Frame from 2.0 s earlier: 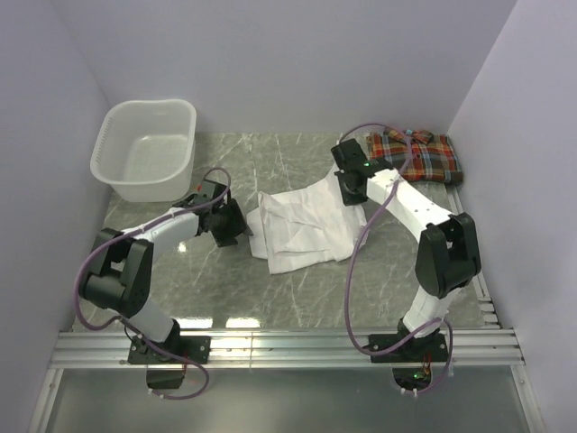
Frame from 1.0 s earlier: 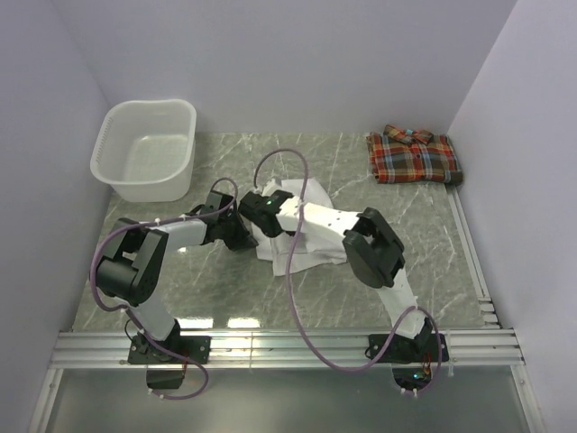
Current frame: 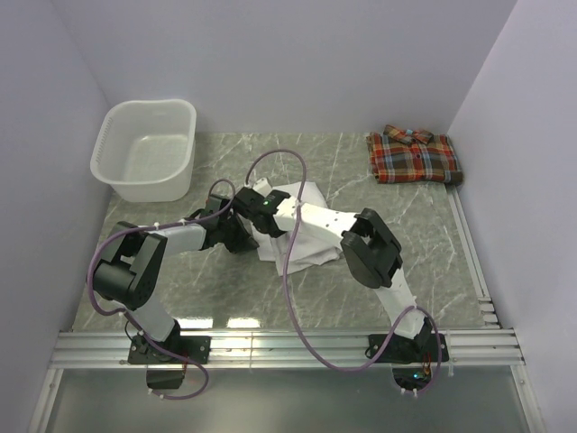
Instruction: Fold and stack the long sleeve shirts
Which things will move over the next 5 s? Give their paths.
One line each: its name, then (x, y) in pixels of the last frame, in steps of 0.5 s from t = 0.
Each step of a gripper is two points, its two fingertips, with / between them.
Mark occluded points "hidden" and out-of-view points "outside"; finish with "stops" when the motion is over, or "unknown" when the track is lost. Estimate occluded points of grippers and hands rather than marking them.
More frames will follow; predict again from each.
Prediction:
robot's left gripper: (258, 245)/(258, 245) (258, 245)/(258, 245) (254, 247)/(256, 245) (244, 230)/(256, 220) (267, 201)/(273, 196) (271, 209)/(275, 206) (269, 198)/(285, 191) (279, 261)/(290, 259) (269, 264)/(281, 261) (271, 209)/(286, 203) (263, 214)/(276, 206)
robot's right gripper: (288, 227)/(290, 226) (287, 222)/(287, 222) (274, 228)/(284, 222) (289, 214)/(297, 213) (273, 242)/(279, 243) (276, 271)/(282, 272) (307, 217)/(312, 219) (314, 244)/(318, 248) (319, 252)/(323, 255) (308, 201)/(314, 207) (313, 209)/(318, 216)

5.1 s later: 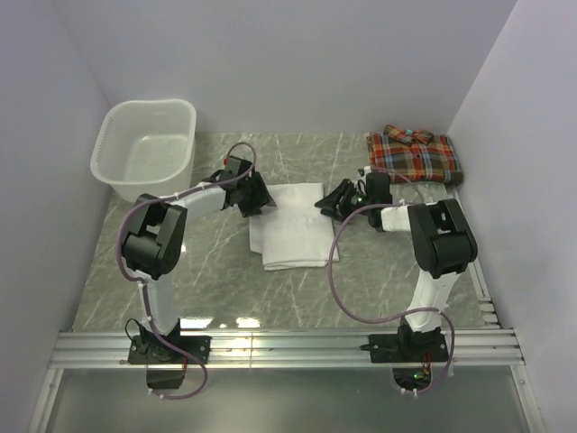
white long sleeve shirt: (293, 226) (293, 226) (293, 227) (293, 227) (292, 224) (291, 219) (290, 215) stops
robot's left gripper: (261, 211)/(275, 204) (271, 181)/(283, 175) (259, 185)/(271, 178) (253, 189)/(273, 180) (258, 248)/(272, 244) (244, 211)/(265, 206) (227, 222)/(250, 209) (237, 238)/(256, 224) (219, 222)/(230, 210) (231, 223)/(237, 217) (239, 216)/(239, 216)
robot's right gripper: (315, 204)/(320, 210) (308, 176)/(312, 183) (315, 186)/(319, 193) (329, 191)/(338, 198) (326, 248)/(336, 252) (273, 268)/(284, 270) (308, 222)/(327, 226) (321, 212)/(336, 215) (256, 211)/(270, 204) (243, 212)/(256, 204) (245, 222)/(257, 214)

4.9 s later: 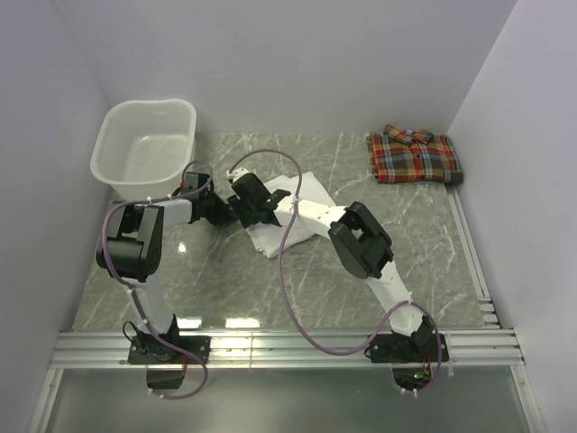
white long sleeve shirt: (288, 214) (288, 214) (289, 215) (289, 215) (289, 216) (290, 216) (289, 217) (260, 228) (255, 230) stops
robot's left gripper: (238, 217)/(238, 216) (240, 215)/(240, 215) (240, 214)/(240, 214) (240, 214)/(240, 214) (232, 219)/(237, 212) (236, 220)/(248, 208) (259, 222)/(265, 217) (225, 237)/(240, 224) (258, 210)/(286, 208) (285, 226)/(303, 235) (291, 228)/(296, 231)
robot's right gripper: (244, 220)/(256, 212) (251, 219)/(252, 218) (253, 222)/(253, 222) (250, 223)/(250, 223) (245, 222)/(256, 213) (310, 200)/(324, 198) (337, 209)/(348, 214) (331, 218)/(345, 226) (341, 206)/(360, 215) (358, 214)/(379, 223) (356, 222)/(377, 232)

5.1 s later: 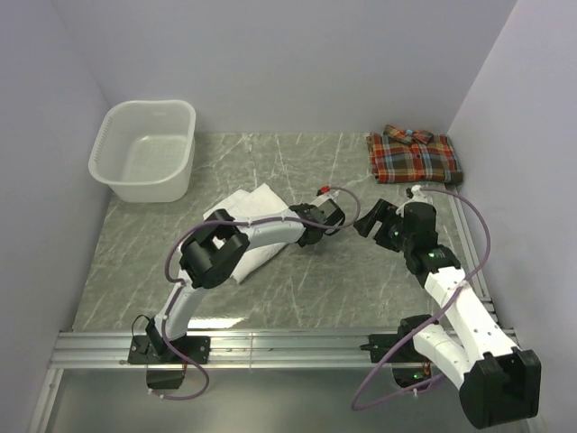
white long sleeve shirt: (255, 231) (249, 242) (252, 247) (252, 252) (249, 259) (252, 261) (288, 242) (328, 218) (387, 184) (364, 190) (334, 218)
robot's left gripper: (292, 230)/(294, 232) (291, 252)/(291, 252) (294, 257)/(294, 257) (297, 262)/(297, 262) (294, 265)/(294, 265) (283, 255)/(302, 267) (231, 223)/(260, 221) (191, 217)/(218, 206) (183, 217)/(209, 205) (180, 218)/(205, 206) (176, 219)/(201, 206)
robot's right gripper: (356, 223)/(376, 233) (328, 232)/(345, 246) (288, 231)/(303, 245) (274, 234)/(285, 245) (269, 242)/(278, 250) (279, 251)/(279, 251) (313, 237)/(313, 237) (350, 208)/(350, 208) (391, 155)/(391, 155) (345, 205)/(345, 205) (308, 224)/(309, 223)

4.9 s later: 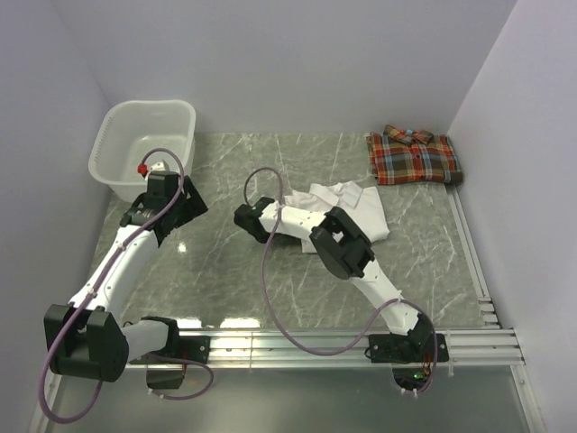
white long sleeve shirt: (338, 216) (323, 224) (323, 224) (323, 224) (323, 224) (323, 224) (323, 224) (323, 224) (322, 224) stops
robot's left gripper: (178, 219)/(202, 206) (173, 219)/(196, 204) (180, 213)/(202, 198) (241, 223)/(259, 213) (262, 222)/(273, 215) (272, 218)/(273, 217) (274, 222)/(274, 222) (274, 223)/(274, 223) (273, 223)/(273, 223) (272, 223)/(272, 223) (262, 223)/(266, 221)
robot's right gripper: (315, 219)/(315, 219) (286, 239)/(290, 226) (279, 236)/(291, 221) (302, 236)/(318, 231) (290, 220)/(303, 218) (279, 213)/(294, 213) (276, 214)/(289, 214) (283, 220)/(288, 219) (283, 216)/(283, 216) (274, 222)/(274, 222) (270, 224)/(283, 222)

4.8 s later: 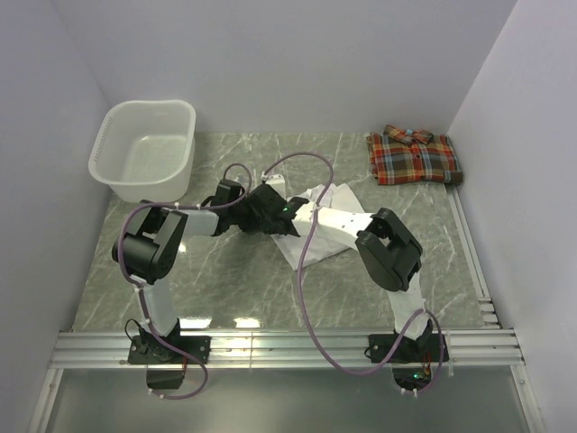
white long sleeve shirt: (318, 225) (318, 225) (317, 226) (313, 226) (295, 229) (290, 229) stops
robot's left gripper: (271, 223)/(271, 223) (245, 220)/(259, 210) (285, 207)/(297, 202) (300, 263)/(306, 262) (247, 252)/(257, 247) (259, 198)/(269, 192) (252, 207)/(259, 201) (257, 198)/(276, 190) (315, 226)/(334, 231) (321, 222)/(338, 226) (325, 223)/(339, 226)
robot's right gripper: (270, 226)/(276, 225) (299, 201)/(312, 201) (347, 203)/(354, 209) (347, 225)/(351, 230) (328, 232)/(332, 237) (319, 193)/(323, 198) (330, 210)/(333, 215) (340, 214)/(346, 218) (340, 240)/(344, 244) (335, 240)/(339, 244) (335, 240)/(339, 244)

